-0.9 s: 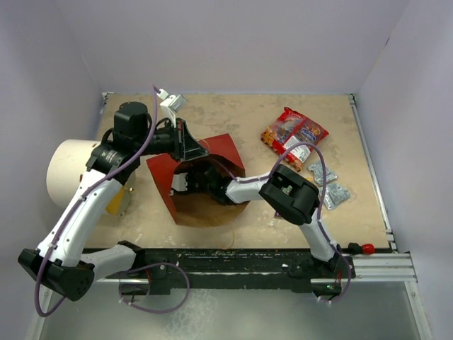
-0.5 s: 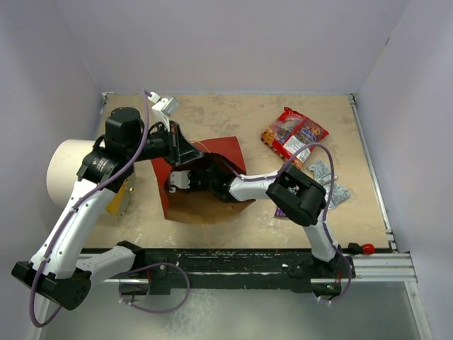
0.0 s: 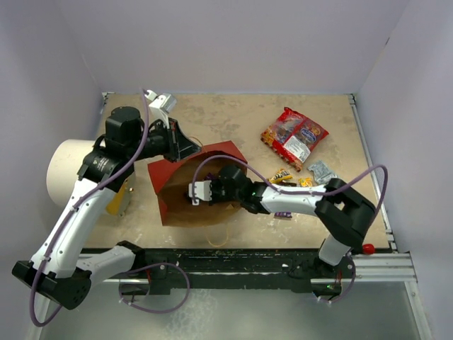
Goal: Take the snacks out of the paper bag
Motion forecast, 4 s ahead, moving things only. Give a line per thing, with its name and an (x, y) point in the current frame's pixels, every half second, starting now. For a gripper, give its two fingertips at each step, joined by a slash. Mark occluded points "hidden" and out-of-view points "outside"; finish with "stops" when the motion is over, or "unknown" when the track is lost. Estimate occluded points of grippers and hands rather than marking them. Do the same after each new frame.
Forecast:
red paper bag: (198, 185) (200, 182) (202, 178) (207, 177) (195, 181) (187, 181) stops
purple and brown candy packet: (210, 181) (221, 180) (238, 162) (270, 117) (289, 109) (275, 136) (289, 167) (295, 177) (295, 177)
robot's left gripper: (201, 148)/(201, 148) (203, 148)/(203, 148) (207, 142)/(207, 142) (211, 124)/(211, 124) (180, 144)/(180, 144) (161, 159)/(173, 154) (144, 145)/(168, 138) (132, 134)/(159, 129) (115, 125)/(144, 122)
robot's right gripper: (205, 188)/(205, 188) (216, 186)/(216, 186) (243, 165)/(243, 165) (279, 116)/(279, 116) (301, 117)/(301, 117) (283, 146)/(283, 146) (294, 170)/(294, 170) (289, 165)/(313, 169) (316, 129)/(343, 139)

